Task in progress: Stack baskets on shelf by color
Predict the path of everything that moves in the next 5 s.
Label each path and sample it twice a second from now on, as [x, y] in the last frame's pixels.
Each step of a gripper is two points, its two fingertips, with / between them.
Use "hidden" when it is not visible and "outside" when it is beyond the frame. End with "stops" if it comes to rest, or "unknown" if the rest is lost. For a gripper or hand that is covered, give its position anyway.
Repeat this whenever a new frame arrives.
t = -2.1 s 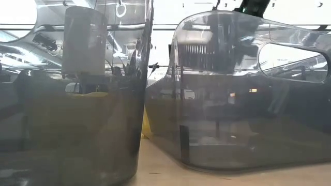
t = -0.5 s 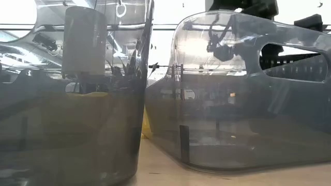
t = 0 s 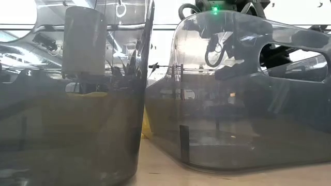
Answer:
black perforated basket: [282, 103] [282, 106] [282, 106] [282, 106] [283, 92] [281, 69] [271, 60] [264, 55] [266, 60] [270, 63] [274, 64]
black perforated basket: [282, 110] [282, 110] [282, 110] [282, 110] [283, 96] [281, 72] [271, 63] [264, 57] [266, 62] [270, 64] [274, 66]
robot's right gripper: [279, 101]/[270, 103] [282, 86]/[264, 90] [258, 85]/[242, 87] [282, 115]/[266, 116] [284, 116]/[282, 116] [277, 70]/[277, 70] [266, 54]/[266, 54] [287, 49]/[288, 49] [289, 59]/[289, 59] [291, 67]/[293, 67] [293, 66]/[299, 65]

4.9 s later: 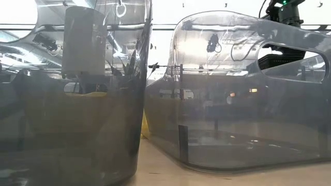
yellow perforated basket: [136, 118] [136, 118] [136, 118] [136, 118] [136, 118] [137, 82] [111, 42] [65, 64] [55, 97] [64, 111] [85, 91]
yellow perforated basket: [71, 117] [71, 117] [71, 117] [71, 117] [71, 117] [71, 117] [71, 117] [71, 117] [71, 117] [71, 117] [88, 94]
robot's left gripper: outside outside [107, 63]/[111, 55] [123, 93]/[128, 87] [120, 116]/[124, 114] [123, 108]/[123, 108] [124, 45]/[124, 45] [62, 71]/[62, 71] [42, 94]/[42, 94] [39, 98]/[51, 95] [46, 112]/[53, 110]
robot's right gripper: [294, 67]/[300, 66] [267, 41]/[272, 42] [243, 14]/[247, 17] [227, 9]/[231, 13] [223, 10]/[226, 14] [220, 8]/[223, 12] [219, 7]/[222, 11] [216, 5]/[219, 8] [216, 4]/[218, 7] [214, 2]/[217, 6] [210, 1]/[213, 5]

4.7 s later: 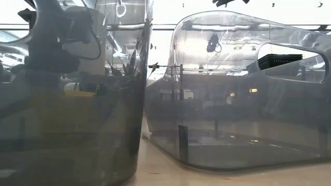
yellow perforated basket: [67, 114] [97, 75] [133, 42] [176, 40] [192, 54] [193, 59] [193, 62] stops
yellow perforated basket: [71, 117] [100, 78] [134, 45] [177, 42] [192, 55] [193, 61] [193, 64] stops
robot's left gripper: [39, 101]/[51, 100] [57, 115]/[60, 114] [135, 58]/[135, 57] [174, 45]/[175, 45] [181, 62]/[181, 62] [173, 66]/[175, 65] [173, 59]/[180, 56] [162, 33]/[165, 32] [149, 16]/[149, 13] [127, 28]/[127, 25] [94, 63]/[93, 60]
robot's right gripper: [213, 3]/[216, 6] [209, 0]/[212, 4] [208, 3]/[211, 7] [220, 5]/[223, 9] [221, 6]/[224, 9] [219, 3]/[221, 6] [220, 4]/[222, 7] [226, 8]/[227, 12] [254, 23]/[254, 31] [246, 22]/[247, 32] [226, 36]/[229, 45]

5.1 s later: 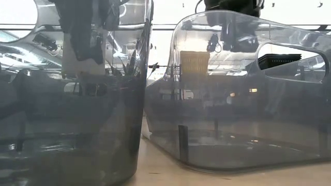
translucent grey bin with handles: [65, 93] [65, 93] [65, 93] [101, 58] [158, 11] [196, 15] [217, 31] [230, 57] [233, 66] stops
translucent grey bin with handles: [242, 97] [242, 97] [242, 97] [246, 98] [252, 99] [252, 99] [249, 99] [234, 96] stops
robot's left gripper: [100, 61]/[99, 57] [98, 80]/[93, 62] [89, 118]/[82, 114] [73, 96]/[73, 96] [137, 32]/[137, 32] [166, 44]/[166, 43] [171, 66]/[171, 66] [168, 79]/[171, 76] [158, 64]/[166, 53] [154, 30]/[159, 17] [148, 19]/[151, 6]
robot's right gripper: [222, 40]/[224, 49] [214, 41]/[216, 50] [228, 4]/[228, 17] outside outside outside outside outside outside outside outside

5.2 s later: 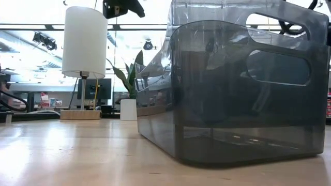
translucent grey bin with handles: [233, 67] [231, 64] [230, 63] [230, 63] [230, 63] [230, 63] [255, 62] [266, 63] [264, 67] [261, 65] [261, 57]
translucent grey bin with handles: [234, 96] [230, 94] [229, 94] [229, 94] [229, 94] [229, 94] [255, 94] [266, 91] [264, 92] stops
robot's left gripper: [144, 14]/[147, 1] outside outside outside outside outside [93, 2]/[92, 2] stops
robot's right gripper: outside outside outside [253, 15]/[253, 15] [186, 0]/[186, 1] [156, 18]/[156, 19] [165, 64]/[165, 64] [201, 79]/[198, 81] [204, 53]/[198, 60] [208, 61]/[202, 68] [214, 63]/[208, 68]

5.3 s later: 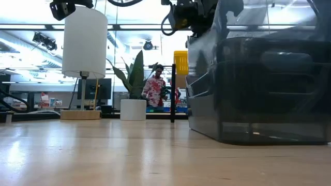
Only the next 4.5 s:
translucent grey bin with handles: [261, 52] [266, 55] [271, 59] [273, 66] [273, 69] [273, 68] [272, 69] [274, 28] [260, 20] [245, 12]
translucent grey bin with handles: [261, 92] [266, 92] [270, 92] [273, 92] [273, 92] [273, 92] [272, 92] [274, 44] [259, 33] [244, 22]
robot's left gripper: [92, 4]/[92, 3] [92, 4]/[92, 3] [92, 4]/[92, 3] [92, 4]/[92, 3] [92, 4]/[92, 3] [92, 4]/[92, 3] [90, 7]/[90, 6] [93, 8]/[93, 7] [116, 7]/[117, 6] [119, 13]/[120, 13]
robot's right gripper: [210, 65]/[209, 66] [212, 61]/[211, 61] [217, 78]/[216, 78] [220, 61]/[215, 67] [212, 73]/[206, 79] [225, 101]/[219, 104] [221, 102]/[220, 102] [235, 67]/[234, 68] [243, 27]/[243, 27] [228, 27]/[228, 28]

